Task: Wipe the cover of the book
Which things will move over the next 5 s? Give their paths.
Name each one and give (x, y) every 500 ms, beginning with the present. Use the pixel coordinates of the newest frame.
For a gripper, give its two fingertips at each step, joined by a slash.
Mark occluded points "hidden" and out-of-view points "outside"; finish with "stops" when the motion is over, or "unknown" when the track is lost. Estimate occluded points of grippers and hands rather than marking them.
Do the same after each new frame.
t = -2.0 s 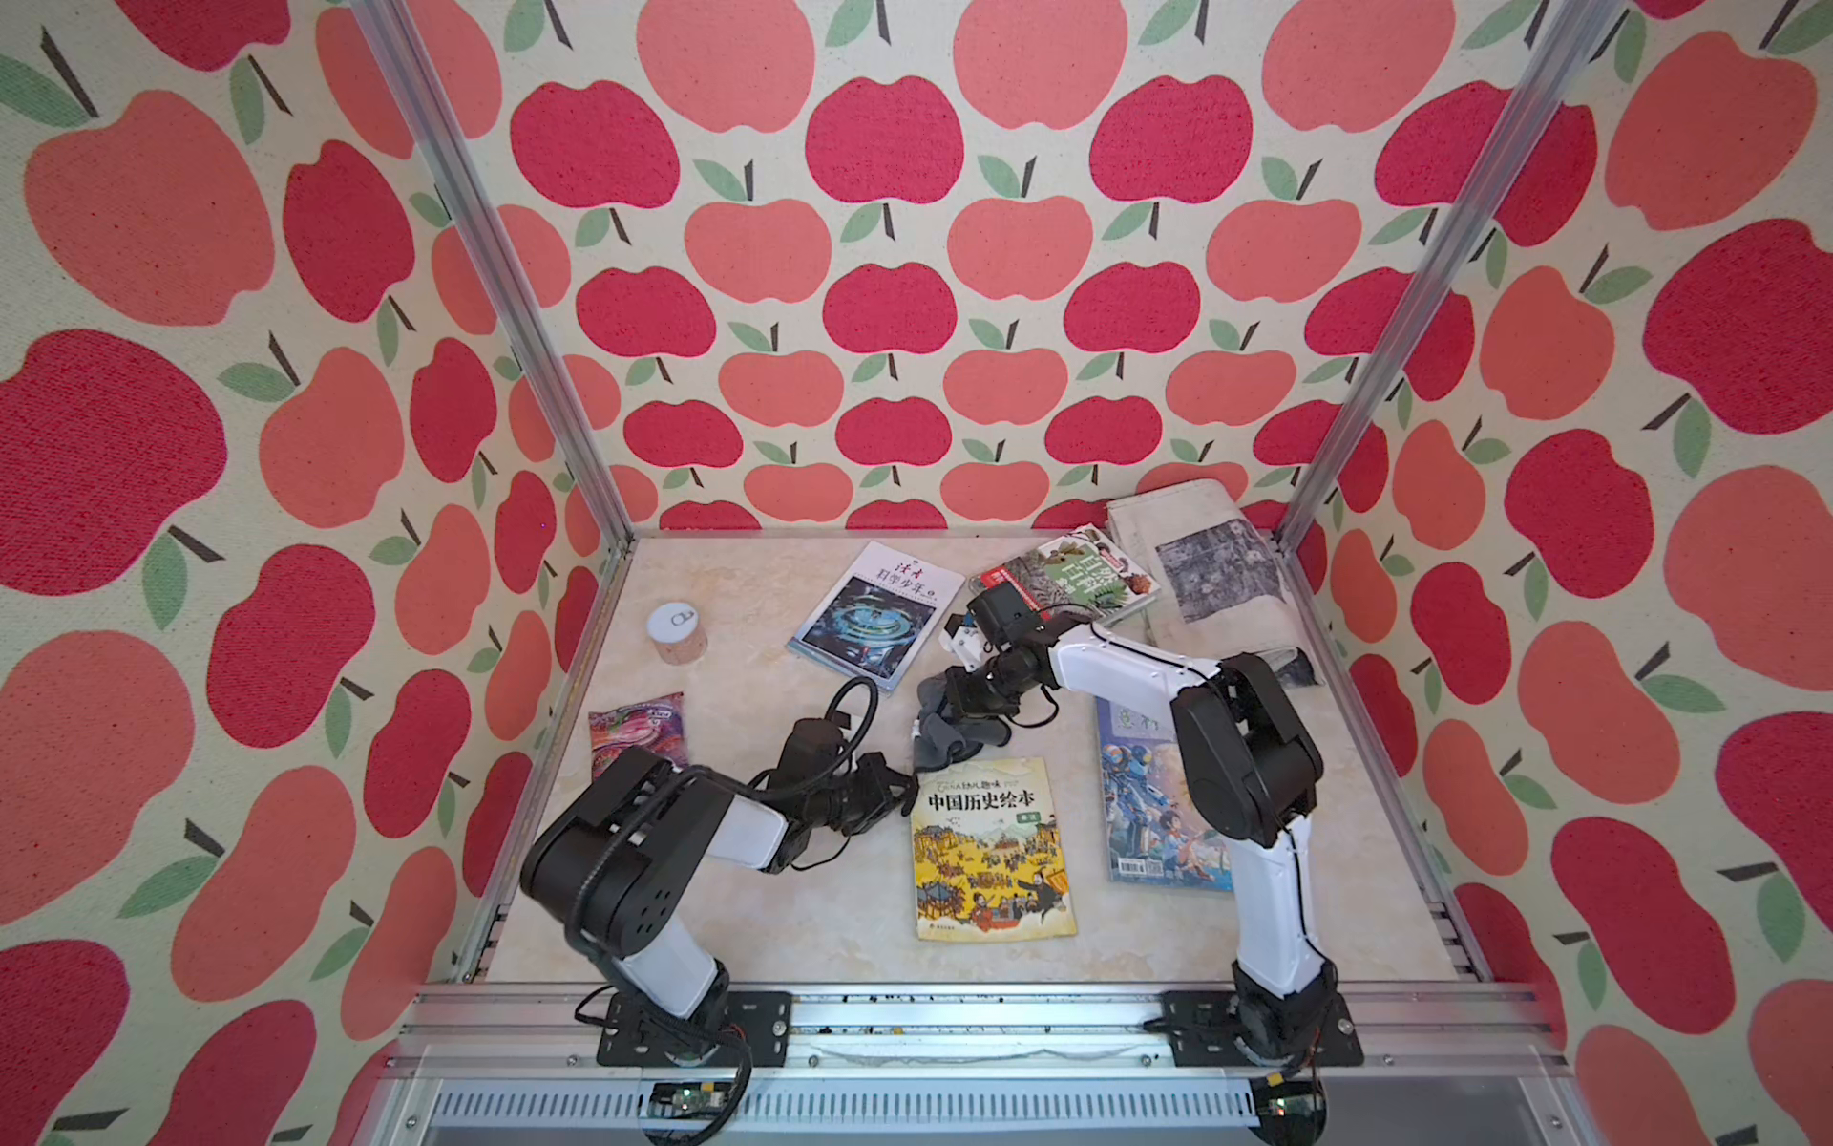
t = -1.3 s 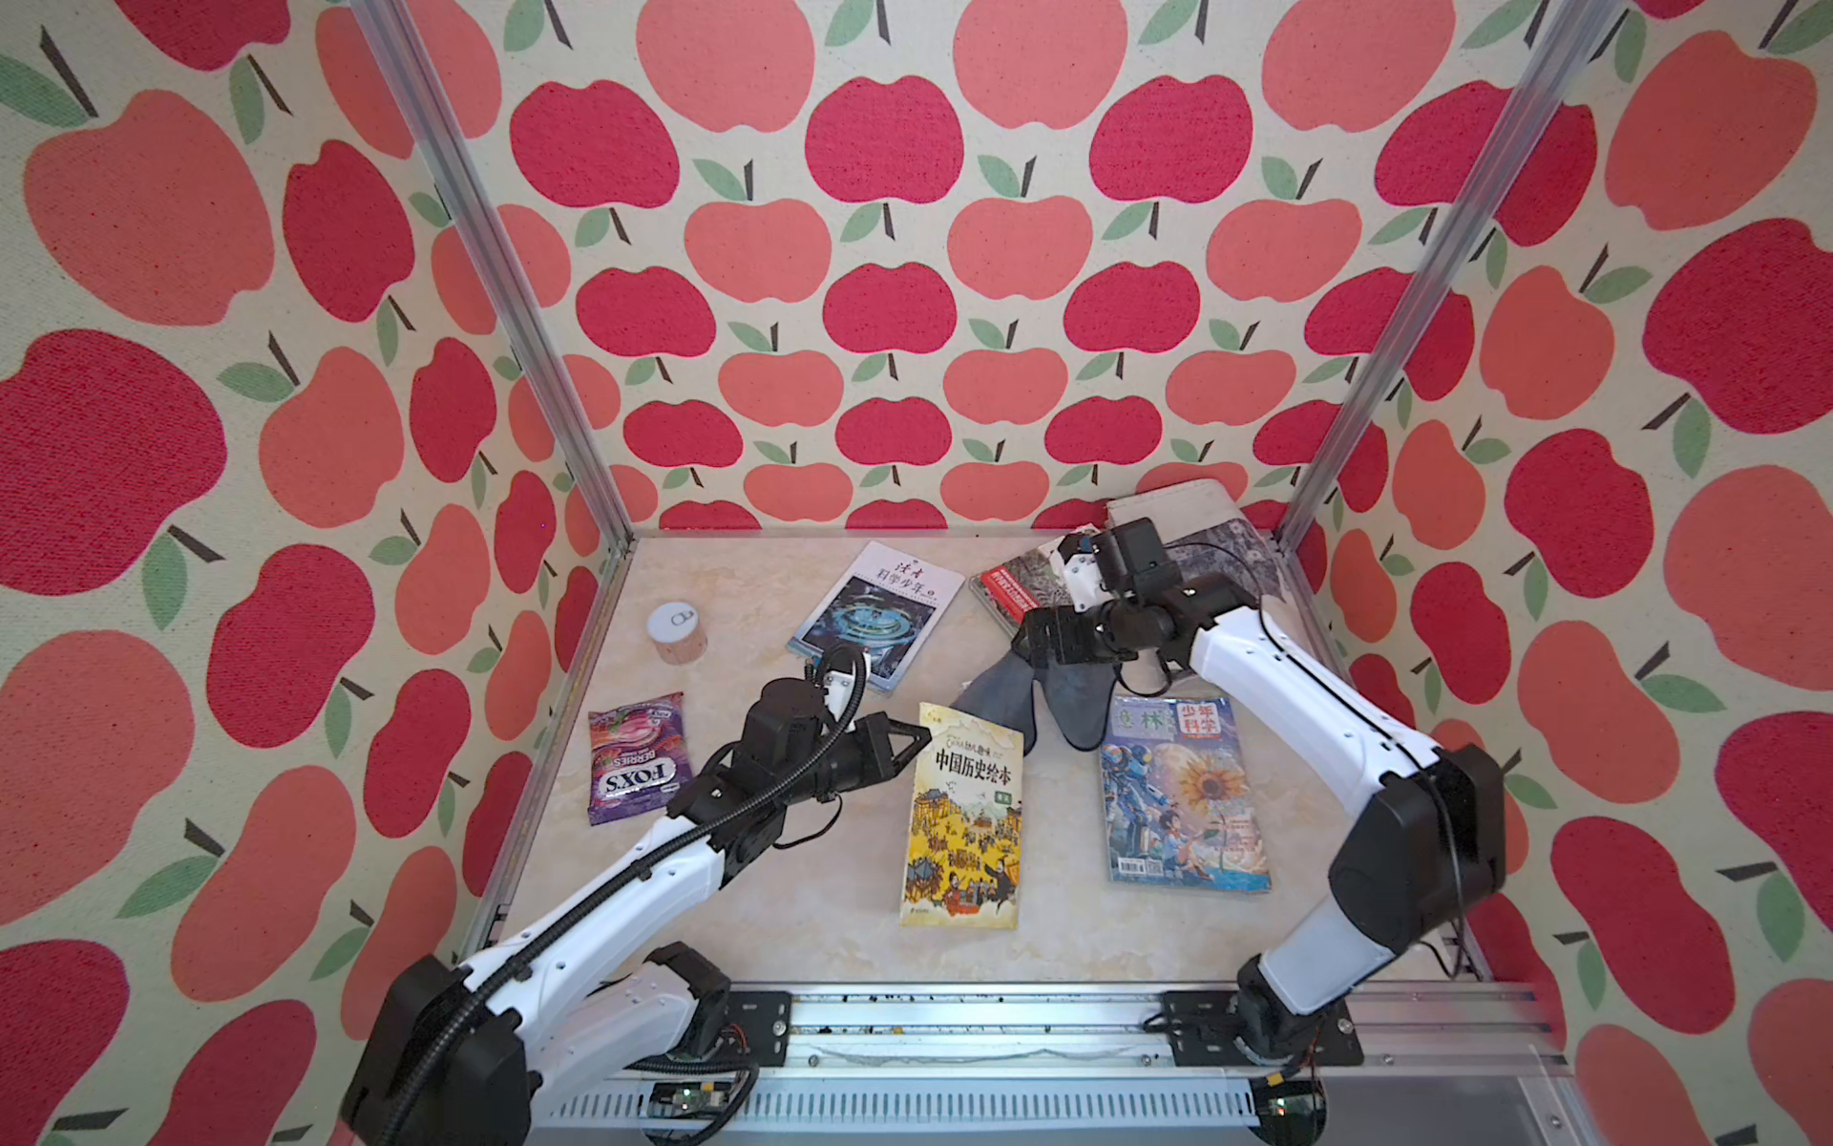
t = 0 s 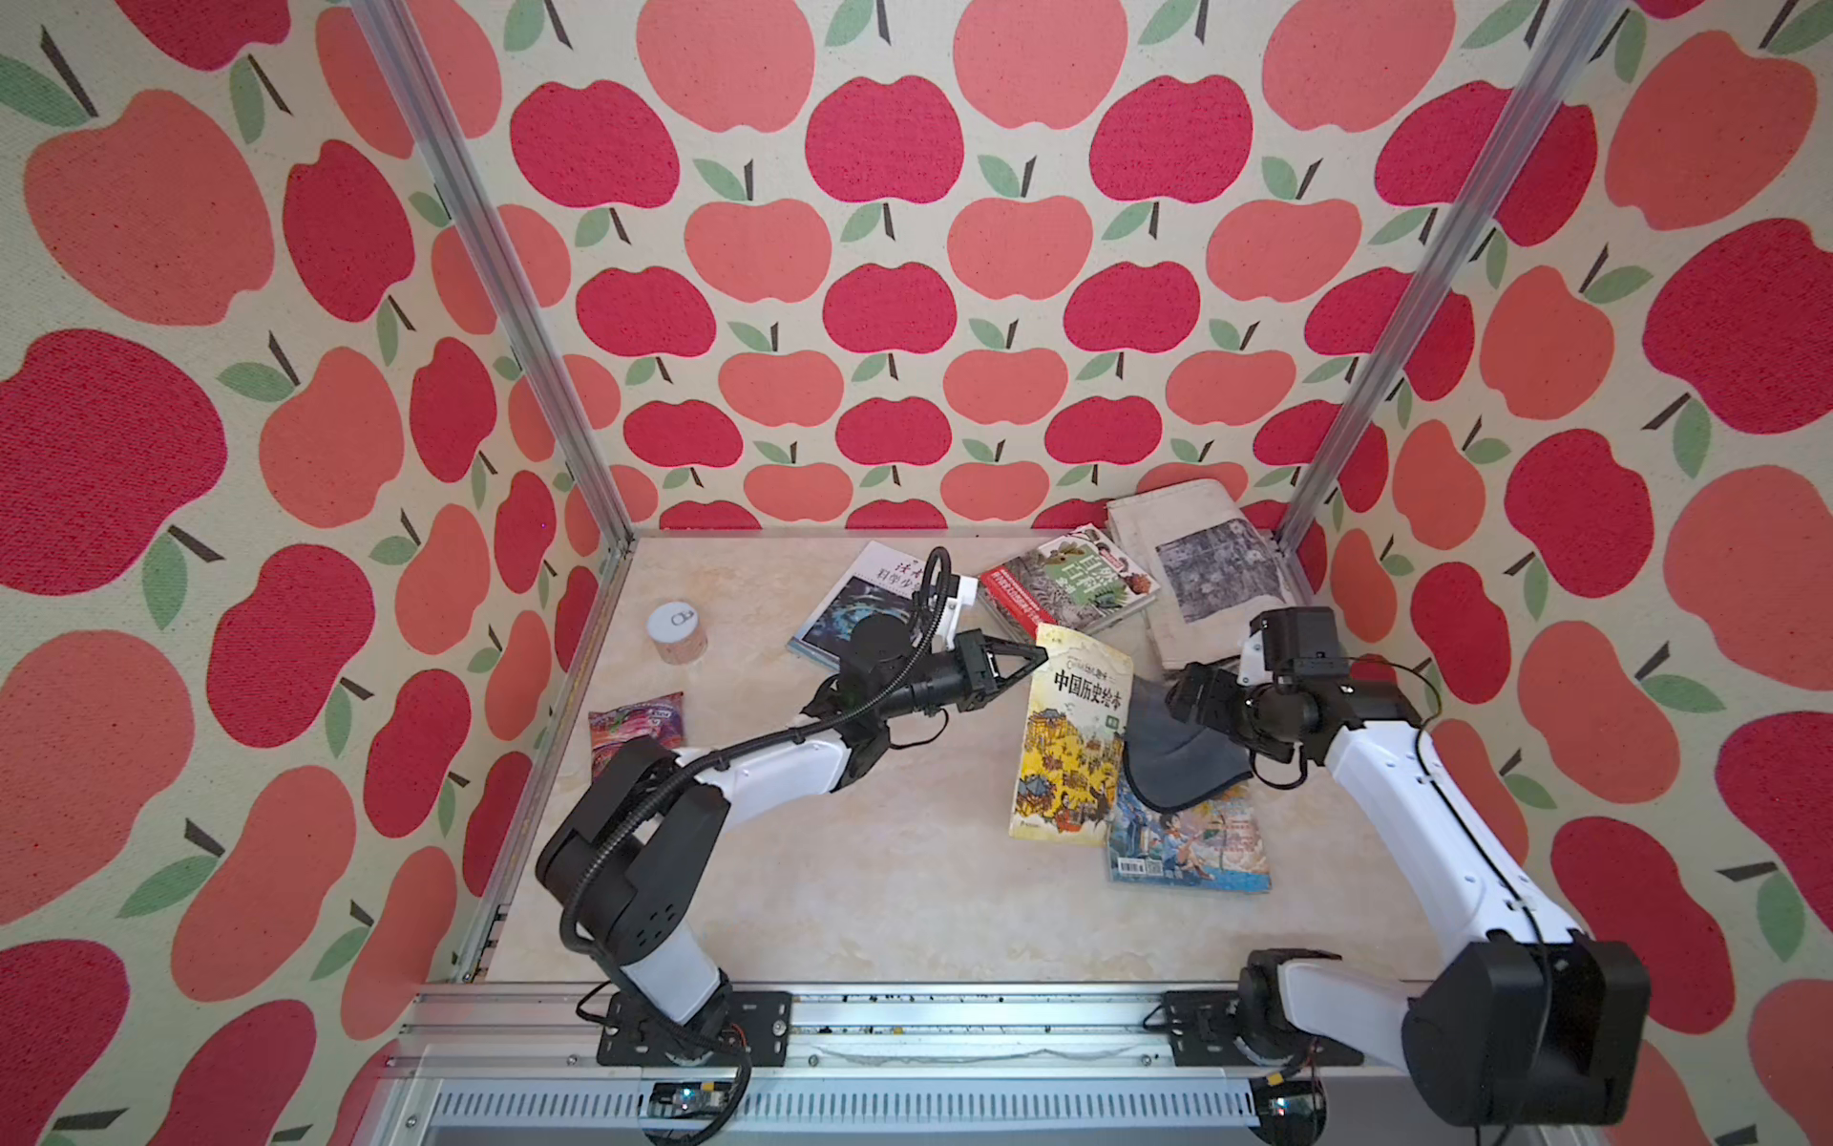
yellow picture book: (1071, 733) (1025, 771) (1089, 745) (1164, 768) (1186, 803) (1180, 794) stops
white and blue science magazine: (876, 613) (876, 613) (876, 613) (876, 613) (876, 613) (876, 613) (876, 613) (876, 613) (876, 613) (889, 625) (921, 666)
dark grey cloth: (1180, 745) (1137, 722) (1212, 687) (1287, 657) (1259, 672) (1177, 703) (1094, 733) (1069, 741) (1041, 736) (1018, 695) (1012, 671)
left gripper: (1048, 650)/(1042, 662) (1002, 688)/(997, 699) (1068, 663)/(1062, 675) (1123, 687)/(1117, 699) (1097, 713)/(1100, 727) (1037, 684)/(1057, 705) (977, 656)/(1014, 682) (902, 572)/(926, 596) (855, 526)/(875, 549) (864, 556)/(879, 573) (888, 616)/(888, 626)
right gripper: (1177, 685)/(1186, 711) (1157, 713)/(1171, 725) (1242, 674)/(1248, 690) (1323, 647)/(1321, 665) (1293, 660)/(1292, 677) (1209, 684)/(1212, 699) (1126, 708)/(1131, 722) (1099, 717)/(1103, 731) (1069, 711)/(1072, 725) (1043, 668)/(1045, 683) (1034, 649)/(1038, 664)

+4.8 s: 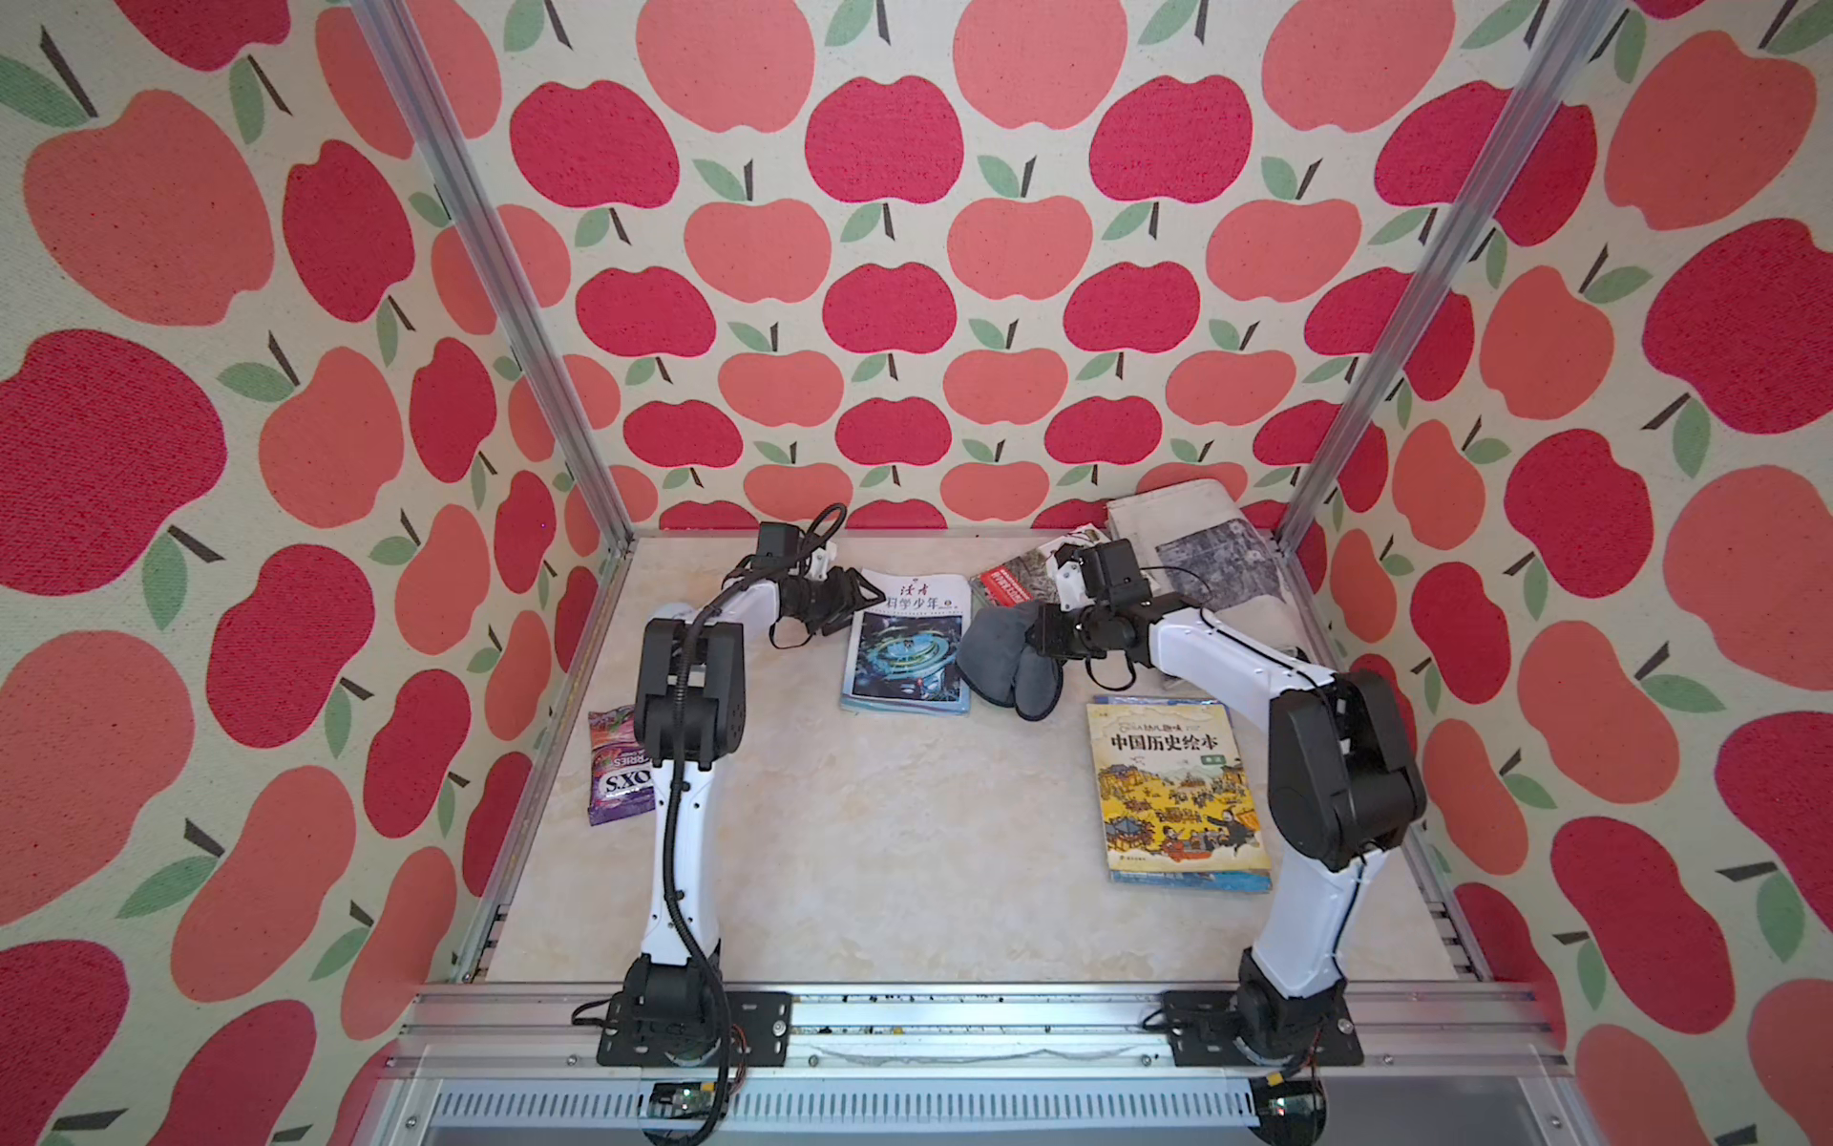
white and blue science magazine: (908, 642) (940, 701) (972, 761) (985, 785) (985, 785) (985, 785) (985, 785) (985, 785) (985, 785) (983, 777) (981, 769)
dark grey cloth: (1011, 653) (1013, 697) (1016, 742) (1019, 764) (1011, 768) stops
left gripper: (879, 590)/(882, 599) (902, 655)/(898, 667) (925, 719)/(913, 735) (911, 702)/(928, 724) (900, 680)/(935, 706) (906, 692)/(938, 718) (908, 694)/(941, 713) (908, 670)/(948, 682) (902, 669)/(941, 684) (904, 669)/(943, 685) (928, 663)/(949, 686)
right gripper: (1034, 630)/(1037, 645) (1035, 678)/(1039, 692) (1036, 726)/(1041, 740) (1039, 755)/(1044, 770) (1019, 766)/(1026, 780) (985, 772)/(993, 786) (972, 771)/(981, 785) (978, 771)/(987, 785) (1002, 778)/(1009, 792) stops

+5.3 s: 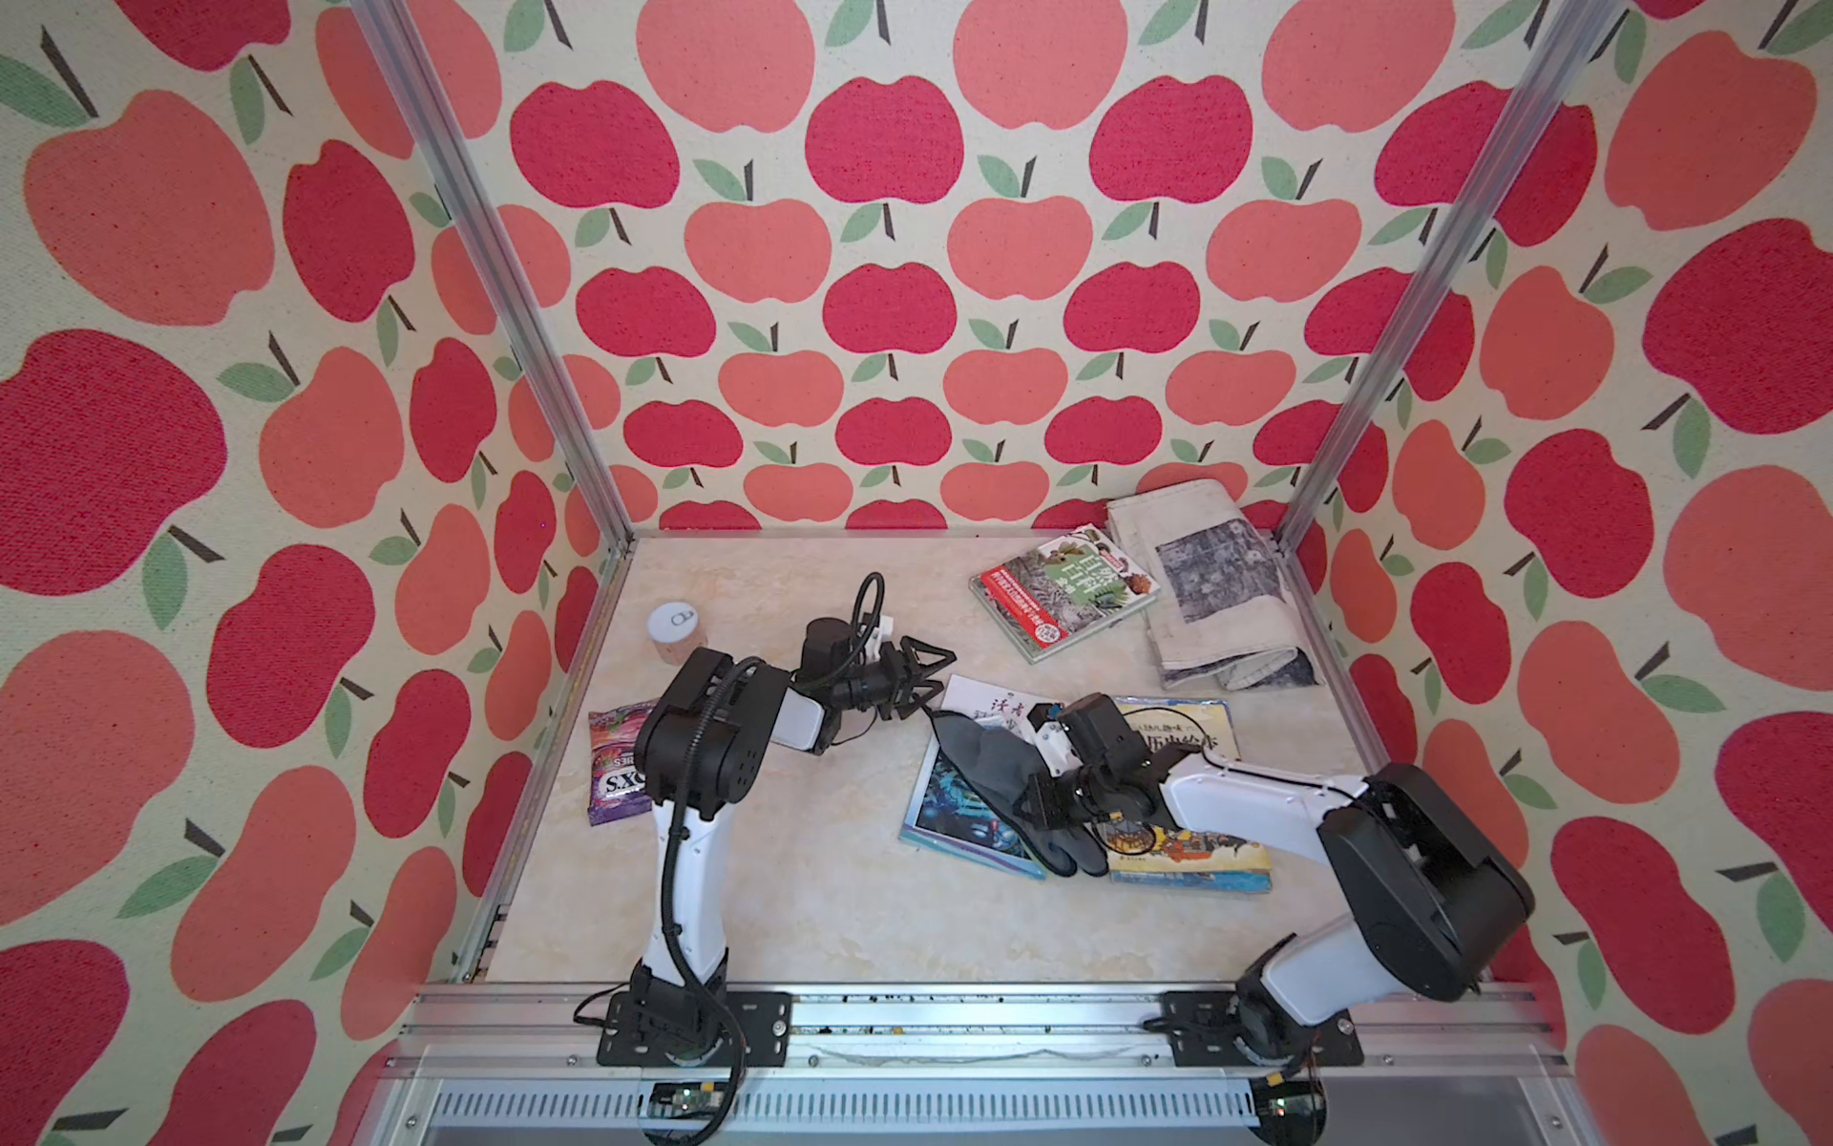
dark grey cloth: (1011, 782) (1013, 786) (1011, 782) (1003, 772) (1001, 768) (1005, 756) (1013, 721) (1070, 716) (997, 758) (976, 741) (984, 771)
left gripper: (951, 653)/(942, 688) (962, 645)/(947, 683) (968, 627)/(997, 662) (970, 647)/(969, 675) (976, 664)/(962, 684) (967, 682)/(955, 697) (922, 709)/(916, 726) (917, 705)/(914, 717) (922, 702)/(919, 713) stops
right gripper: (1031, 794)/(1037, 808) (1040, 797)/(1045, 812) (1040, 791)/(1045, 805) (1030, 779)/(1036, 793) (1025, 774)/(1031, 788) (1025, 757)/(1032, 770) (1025, 705)/(1036, 714) (1055, 697)/(1066, 708) (977, 735)/(991, 744) (958, 719)/(969, 731) (981, 759)/(990, 771)

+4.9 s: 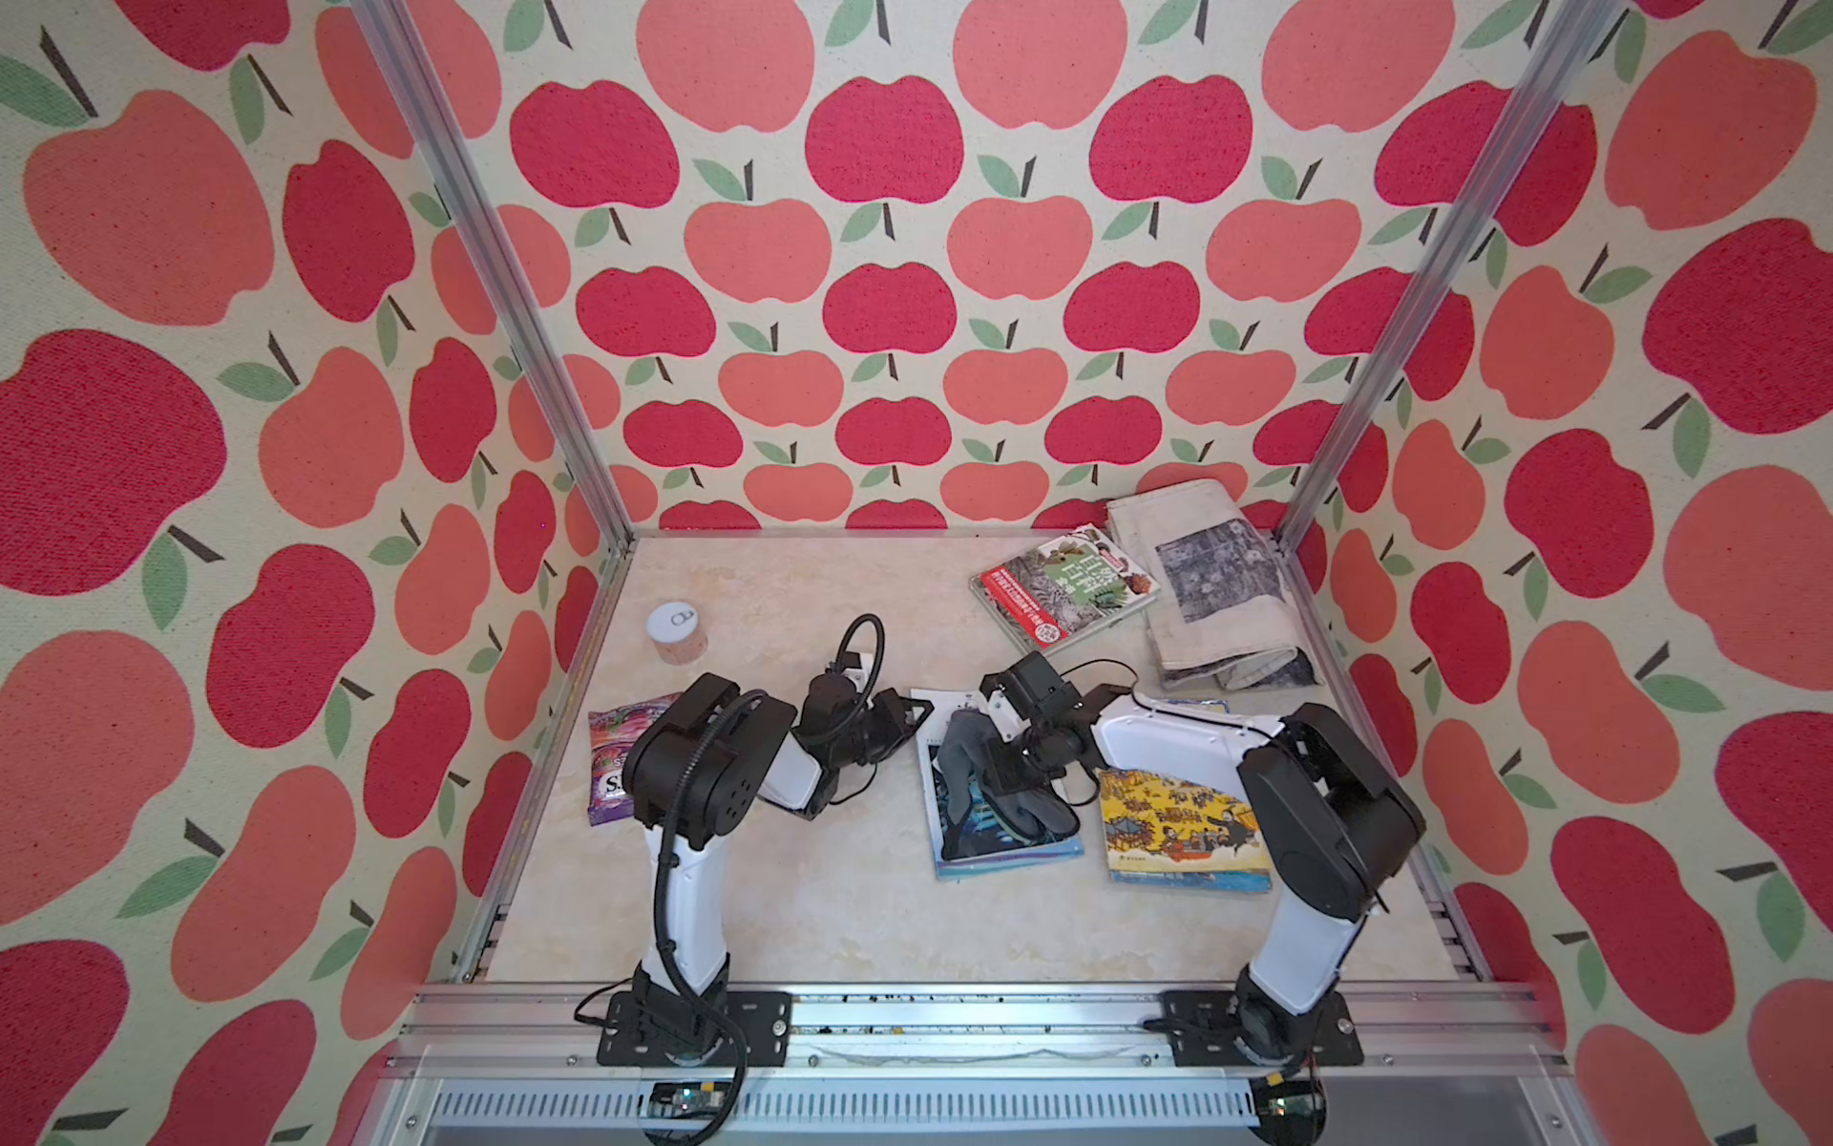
dark grey cloth: (991, 771) (939, 774) (935, 783) (956, 830) (998, 813) (934, 811) (984, 805) (1011, 766) (1011, 700) stops
right gripper: (988, 759)/(997, 771) (936, 759)/(945, 774) (937, 779)/(945, 794) (967, 835)/(976, 850) (1026, 830)/(1034, 845) (942, 828)/(951, 842) (1010, 821)/(1018, 835) (1037, 771)/(1043, 786) (1028, 695)/(1034, 709) stops

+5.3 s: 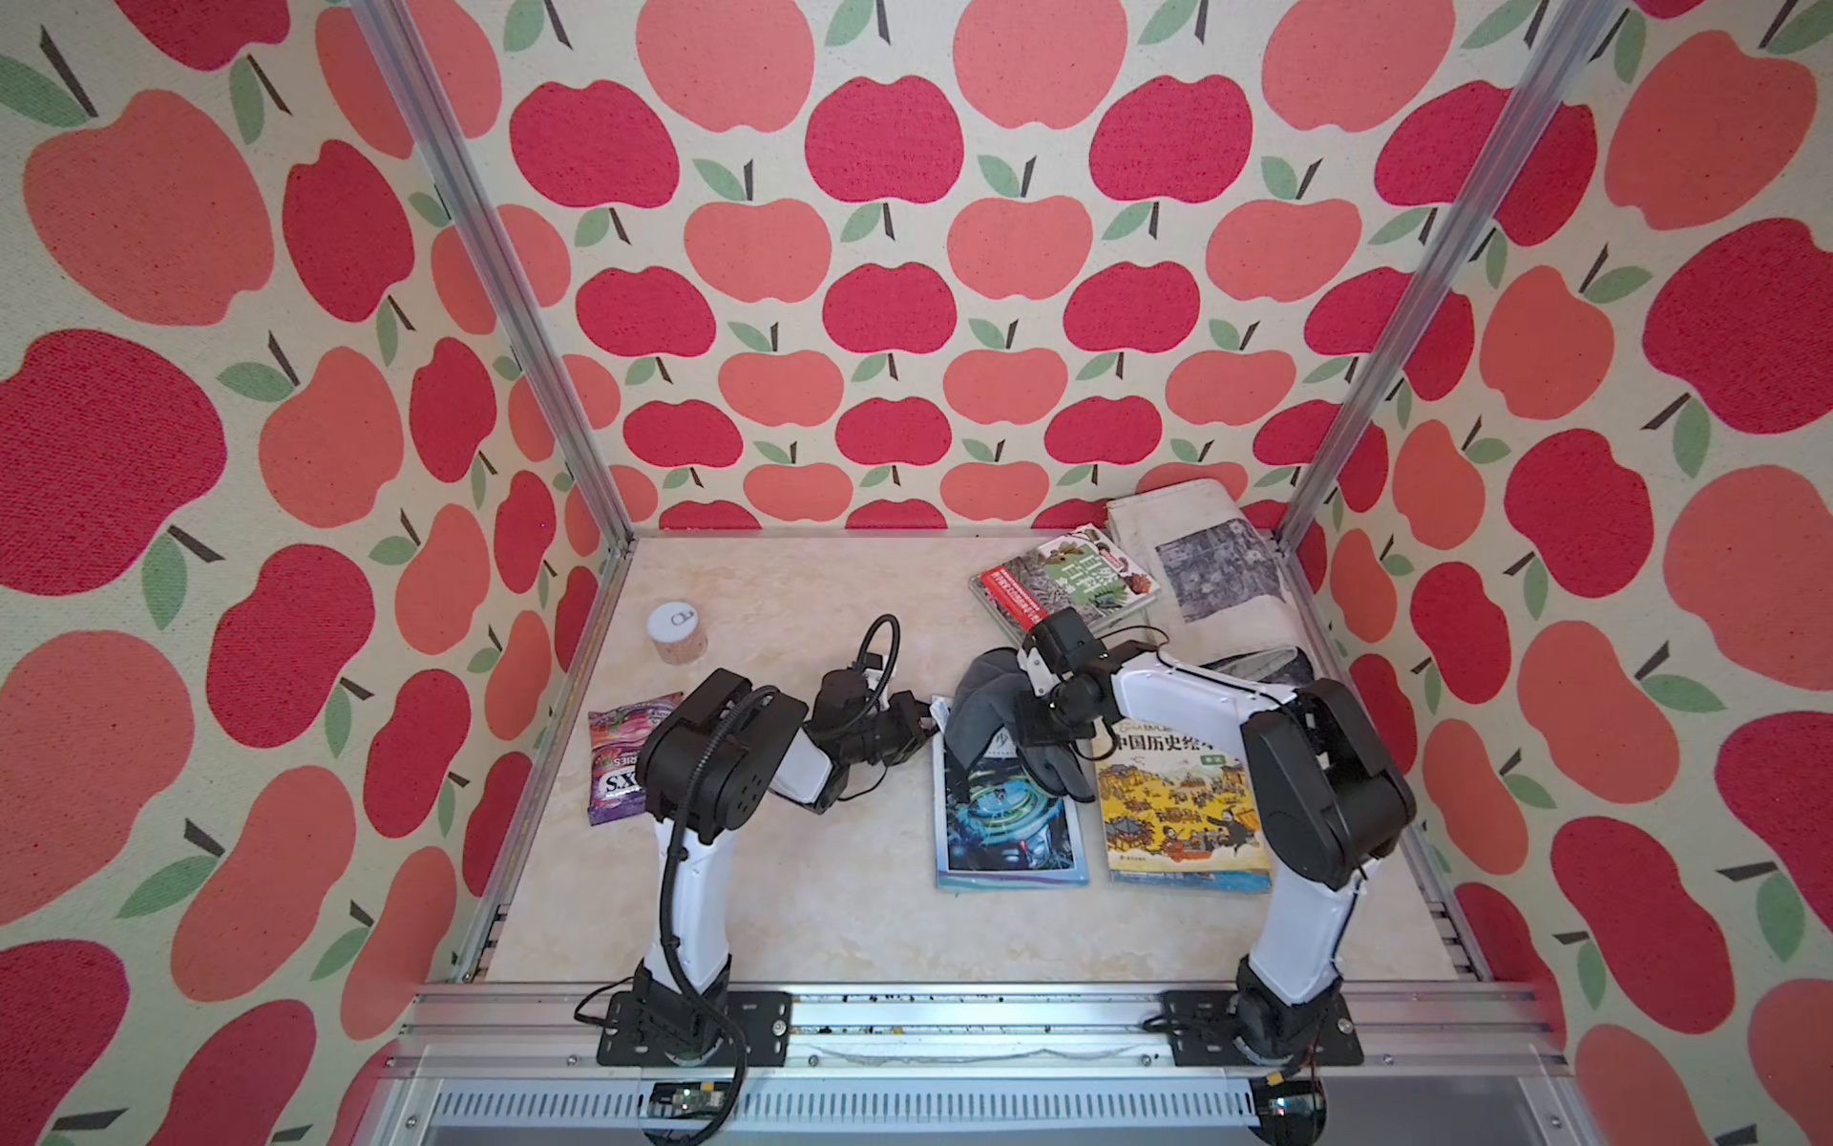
dark grey cloth: (1011, 713) (968, 719) (1014, 728) (997, 730) (989, 729) (958, 714) (968, 705) (959, 705) (956, 703) (993, 712) (949, 731)
left gripper: (942, 713)/(939, 725) (942, 713)/(939, 725) (942, 711)/(942, 728) (944, 729)/(946, 744) (954, 774)/(955, 790) (964, 799)/(961, 813) stops
right gripper: (1020, 711)/(1028, 725) (965, 716)/(974, 731) (1031, 728)/(1037, 742) (1004, 732)/(1012, 746) (992, 730)/(1001, 744) (965, 713)/(974, 727) (981, 708)/(990, 723) (978, 712)/(987, 726) (980, 709)/(989, 723) (1018, 717)/(1027, 732) (973, 735)/(981, 749)

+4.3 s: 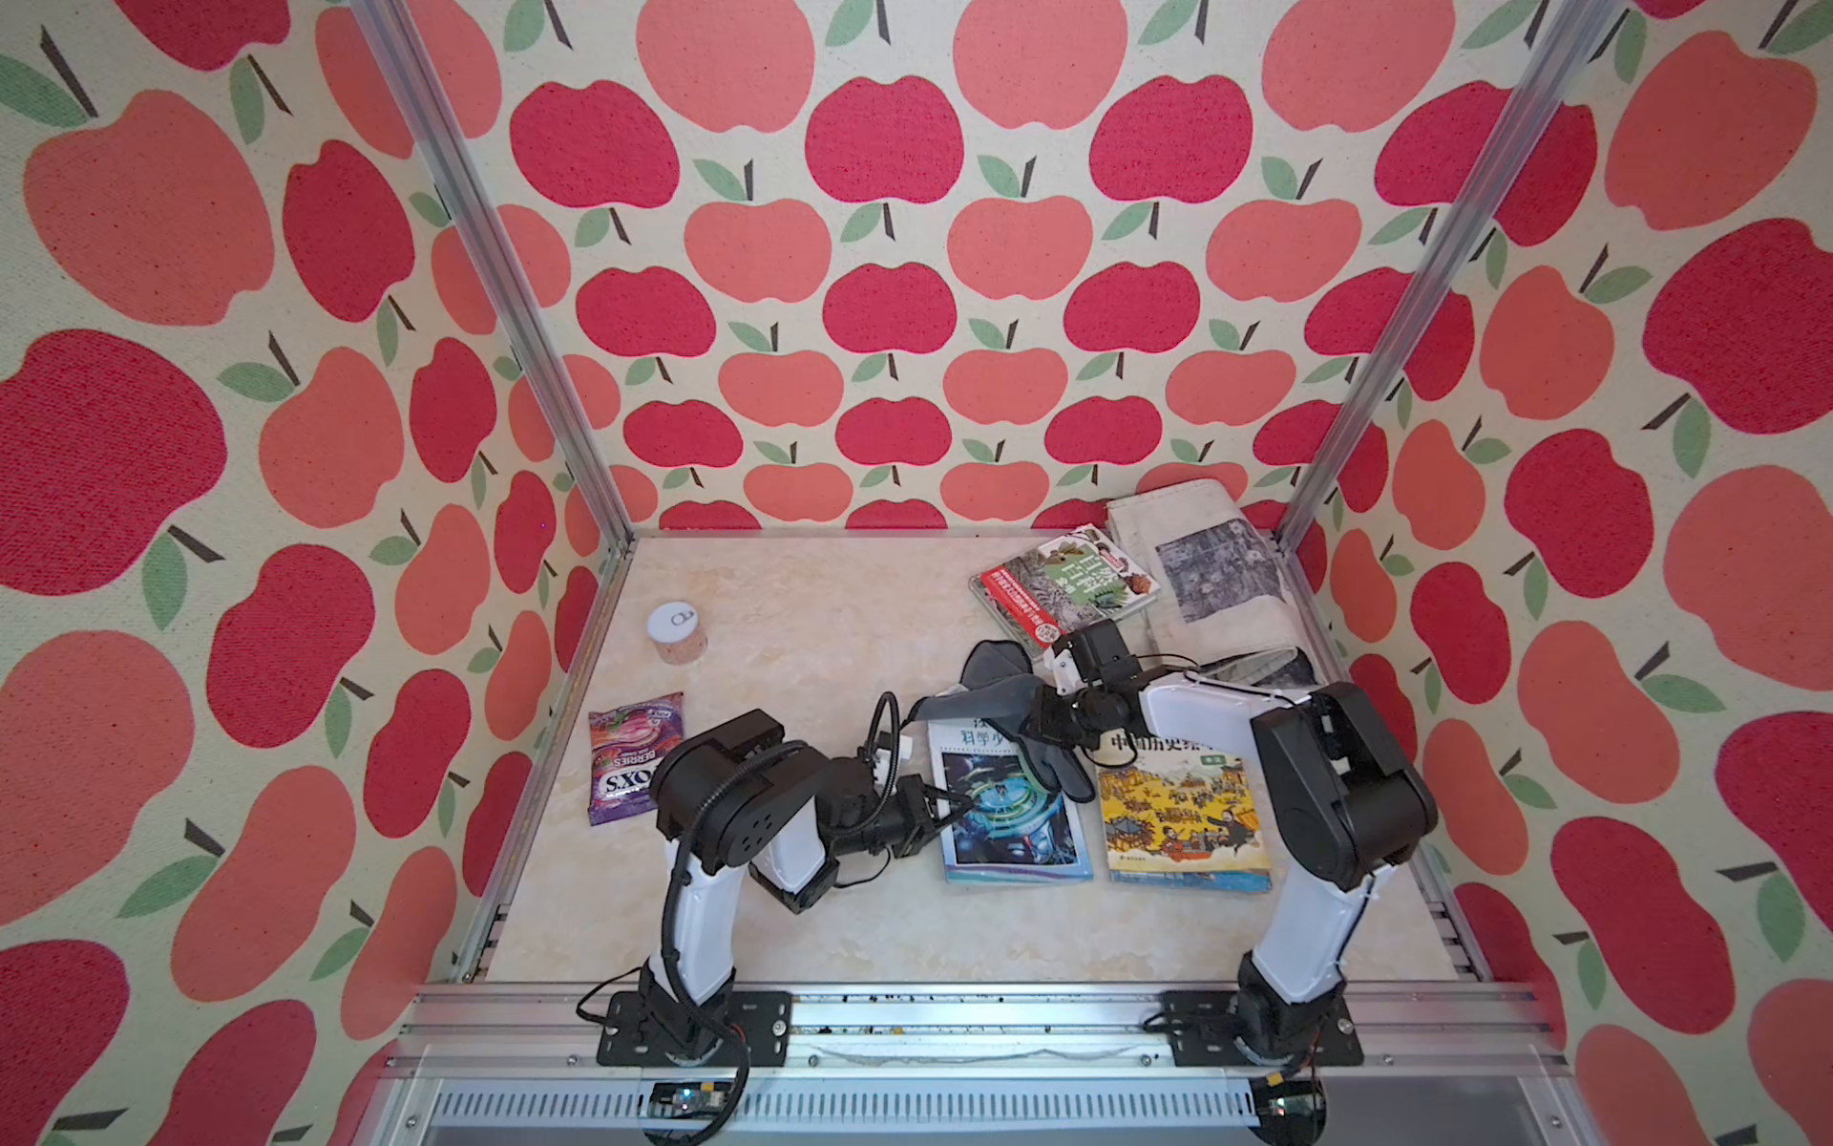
white and blue science magazine: (1008, 785) (1008, 786) (1008, 788) (1007, 789) (1006, 790) (1004, 791) (994, 788) (981, 737) (1016, 633) (1131, 674) (1189, 720)
dark grey cloth: (1011, 705) (967, 723) (922, 742) (958, 728) (994, 713) (1023, 705) (1023, 739) (1028, 805) (1103, 813) (1275, 790) (1340, 766)
left gripper: (968, 799)/(962, 811) (967, 801)/(961, 812) (965, 802)/(959, 814) (965, 803)/(959, 815) (965, 804)/(959, 816) (963, 804)/(957, 816) (949, 798)/(943, 809) (943, 746)/(938, 757) (992, 649)/(986, 660) (1101, 686)/(1095, 697) (1149, 729)/(1143, 740)
right gripper: (1037, 711)/(1045, 725) (991, 728)/(1000, 742) (945, 745)/(954, 759) (983, 732)/(992, 746) (1021, 718)/(1029, 733) (1050, 713)/(1059, 728) (1047, 760)/(1055, 774) (1054, 835)/(1063, 850) (1127, 833)/(1135, 849) (1281, 779)/(1287, 798) (1356, 759)/(1362, 779)

